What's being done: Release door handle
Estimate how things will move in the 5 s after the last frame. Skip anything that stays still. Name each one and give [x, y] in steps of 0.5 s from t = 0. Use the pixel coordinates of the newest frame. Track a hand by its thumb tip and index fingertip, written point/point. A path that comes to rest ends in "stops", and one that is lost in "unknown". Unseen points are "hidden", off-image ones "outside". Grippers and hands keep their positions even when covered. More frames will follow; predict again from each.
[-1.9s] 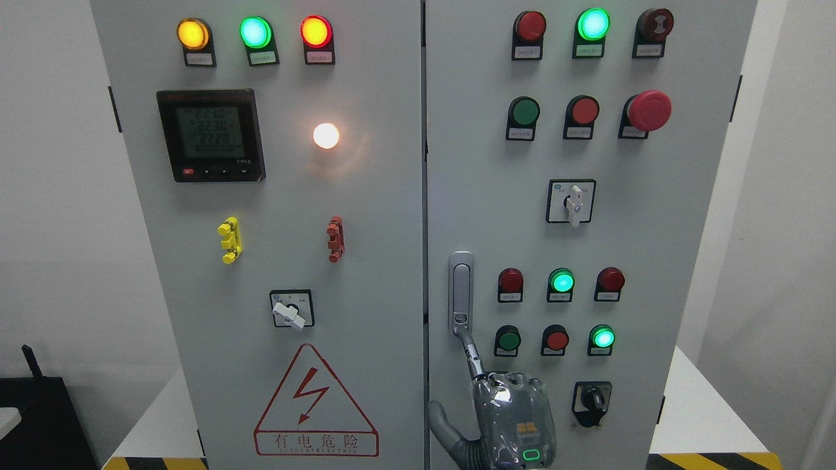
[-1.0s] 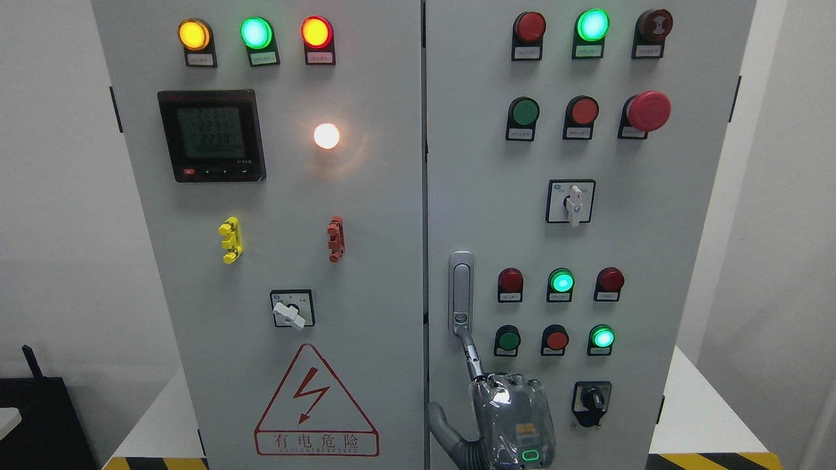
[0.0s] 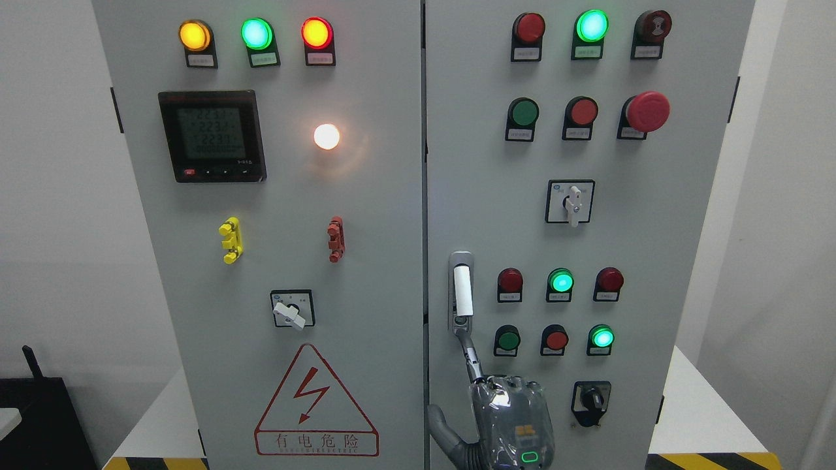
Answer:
five-fingered robot hand: [431, 406]/[460, 330] [432, 404]/[461, 329] [432, 403]/[462, 328] [435, 399]/[464, 328] [441, 394]/[470, 342] [450, 388]/[482, 376] [456, 376]/[491, 388] [456, 354]/[492, 368] [450, 335]/[489, 349] [448, 328]/[487, 338] [447, 322]/[487, 334]

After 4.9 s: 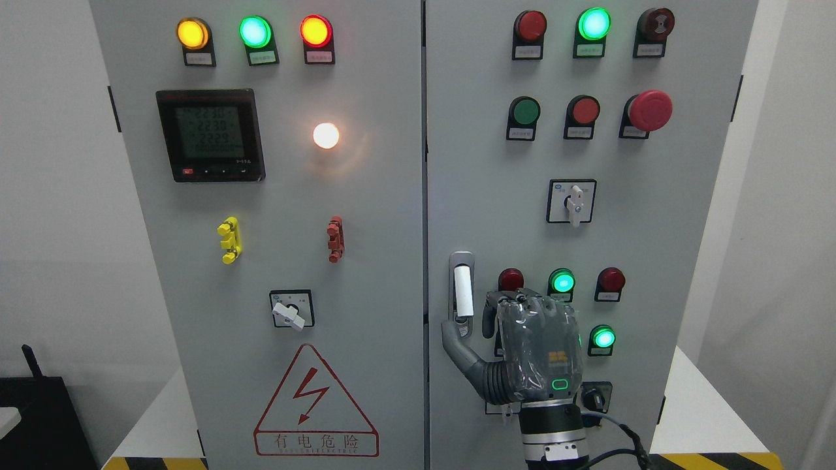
five-fingered robot hand: [447, 322]/[487, 334] [446, 320]/[486, 331] [447, 317]/[487, 330] [450, 315]/[489, 330] [453, 312]/[490, 331] [458, 310]/[494, 332] [463, 309]/[500, 331] [468, 308]/[506, 329] [474, 307]/[511, 328] [479, 305]/[516, 326] [487, 300]/[522, 324]

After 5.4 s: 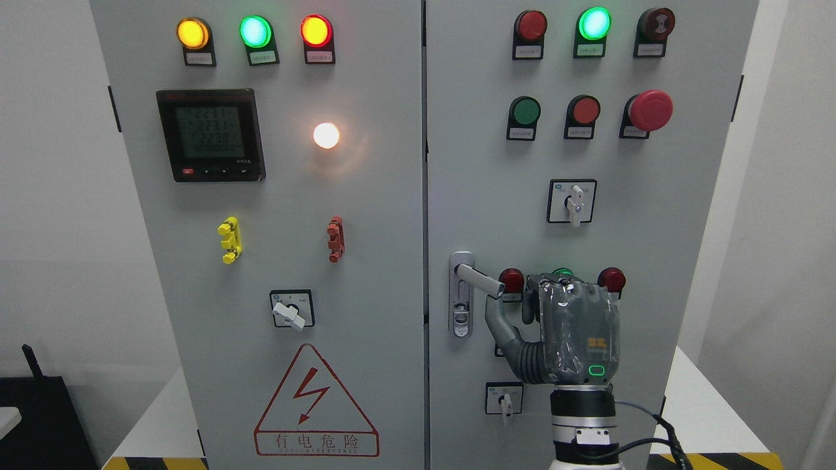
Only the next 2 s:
five-fingered robot hand: [492, 296]/[528, 321] [495, 294]/[529, 317] [497, 304]/[530, 327] [513, 347]/[541, 355] [545, 379]/[562, 343]

